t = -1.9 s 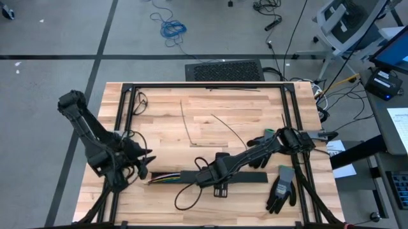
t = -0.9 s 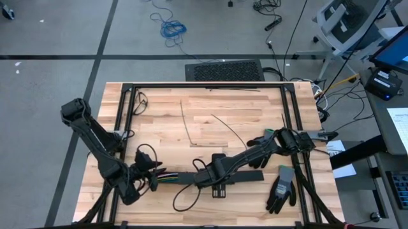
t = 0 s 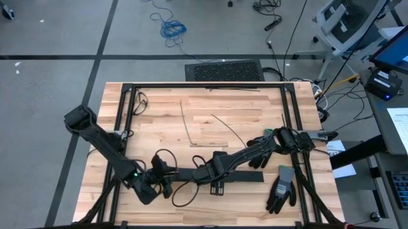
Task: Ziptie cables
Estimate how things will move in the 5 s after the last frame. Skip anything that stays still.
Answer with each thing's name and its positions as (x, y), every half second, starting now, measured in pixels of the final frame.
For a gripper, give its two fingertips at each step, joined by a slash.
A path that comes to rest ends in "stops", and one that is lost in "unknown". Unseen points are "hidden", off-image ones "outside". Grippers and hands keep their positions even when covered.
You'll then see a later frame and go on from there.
robot's left gripper: (178, 169)/(181, 175) (182, 170)/(185, 175) (183, 174)/(183, 174) stops
robot's right gripper: (217, 180)/(218, 170) (217, 180)/(218, 170) (217, 180)/(218, 170) (214, 183)/(215, 172) (213, 184)/(215, 174) (214, 184)/(215, 174) (215, 187)/(215, 174) (212, 186)/(213, 173) stops

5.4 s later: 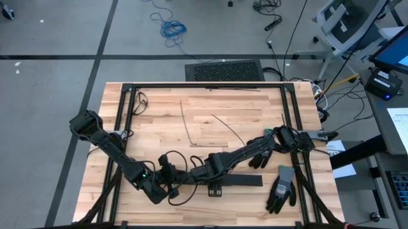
robot's left gripper: (185, 172)/(185, 172) (185, 173)/(185, 173) (187, 179)/(187, 179) (188, 184)/(188, 184) (187, 185)/(187, 185) (187, 184)/(187, 185) (187, 184)/(187, 184) (187, 184)/(187, 184) (189, 181)/(189, 181) (183, 167)/(183, 170) (140, 167)/(139, 175)
robot's right gripper: (213, 185)/(214, 174) (213, 185)/(214, 175) (213, 185)/(213, 175) (214, 185)/(214, 175) (211, 185)/(211, 173) (219, 187)/(219, 175) (224, 177)/(224, 177) (225, 180)/(225, 180) (223, 168)/(223, 166) (239, 165)/(240, 154) (250, 172)/(255, 162)

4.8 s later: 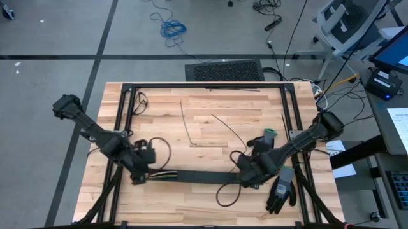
robot's left gripper: (154, 163)/(154, 169) (140, 166)/(140, 176) (145, 168)/(146, 177) (147, 174)/(147, 174) stops
robot's right gripper: (250, 169)/(253, 158) (249, 172)/(254, 162) (257, 168)/(263, 158) (269, 161)/(274, 154) (283, 174)/(283, 174) (270, 177)/(270, 177) (262, 178)/(262, 178) (256, 174)/(256, 174) (253, 176)/(253, 176) (258, 178)/(258, 178) (271, 177)/(271, 177)

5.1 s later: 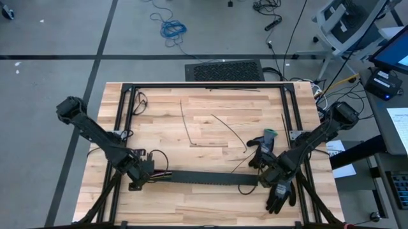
robot's left gripper: (146, 172)/(145, 175) (156, 173)/(154, 185) (169, 170)/(169, 182) (169, 170)/(168, 182) (170, 167)/(170, 179) stops
robot's right gripper: (273, 176)/(273, 176) (280, 178)/(280, 178) (280, 179)/(280, 179) (280, 178)/(280, 178) (280, 178)/(280, 178) (280, 179)/(280, 179) (280, 179)/(280, 179) (277, 181)/(277, 181) (267, 175)/(267, 175) (256, 176)/(256, 176) (252, 172)/(252, 172)

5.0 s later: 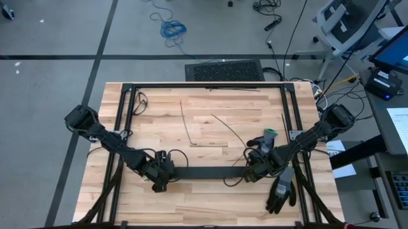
black cable duct cover: (215, 173) (212, 171) (211, 170) (207, 173) stops
robot's left gripper: (172, 167)/(173, 177) (171, 166)/(171, 176) (170, 167)/(170, 177) (169, 167)/(168, 177) (171, 168)/(171, 178) (171, 168)/(170, 182) (152, 167)/(152, 181) (149, 166)/(149, 180) (151, 169)/(151, 180) stops
robot's right gripper: (252, 172)/(252, 172) (246, 170)/(246, 170) (246, 168)/(246, 168) (246, 172)/(246, 172) (253, 176)/(256, 173) (254, 181)/(262, 173) (255, 181)/(262, 173) (254, 182)/(262, 173) (253, 184)/(260, 176) (253, 184)/(261, 176) (254, 173)/(262, 168)

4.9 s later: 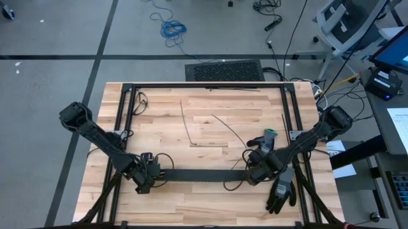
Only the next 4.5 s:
black cable duct cover: (207, 176) (207, 176) (200, 176) (195, 175) (194, 175) (194, 177) (195, 181) (192, 176) stops
robot's left gripper: (154, 171)/(153, 180) (154, 171)/(153, 180) (153, 170)/(153, 180) (154, 170)/(153, 180) (154, 170)/(154, 179) (155, 170)/(154, 180) (161, 169)/(159, 182) (154, 156)/(152, 170) (145, 162)/(145, 163) (153, 164)/(153, 164)
robot's right gripper: (253, 174)/(263, 168) (256, 174)/(256, 173) (242, 181)/(242, 181) (233, 178)/(233, 178) (231, 174)/(231, 174) (240, 173)/(240, 173) (239, 174)/(239, 174) (242, 173)/(242, 173) (243, 175)/(243, 175) (244, 177)/(244, 177)

